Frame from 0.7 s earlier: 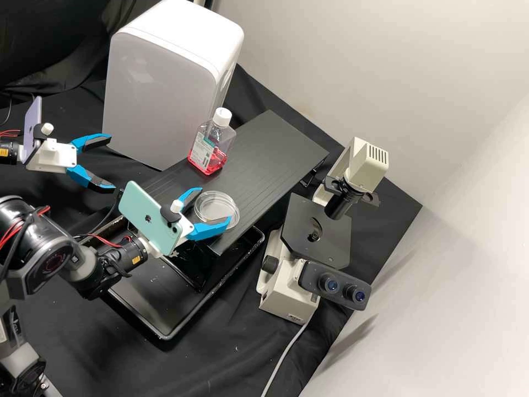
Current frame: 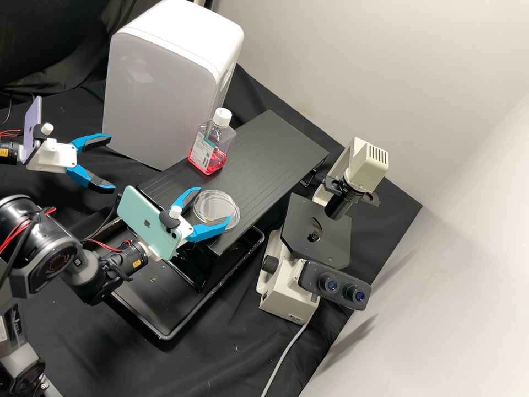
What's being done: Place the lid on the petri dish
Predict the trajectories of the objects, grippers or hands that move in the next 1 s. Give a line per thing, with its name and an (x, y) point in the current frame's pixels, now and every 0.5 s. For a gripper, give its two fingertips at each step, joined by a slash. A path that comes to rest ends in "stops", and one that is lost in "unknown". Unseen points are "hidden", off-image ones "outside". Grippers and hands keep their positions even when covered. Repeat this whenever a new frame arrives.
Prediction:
robot's right gripper: (225, 226)/(192, 195) (236, 236)/(206, 202) (234, 242)/(190, 194)

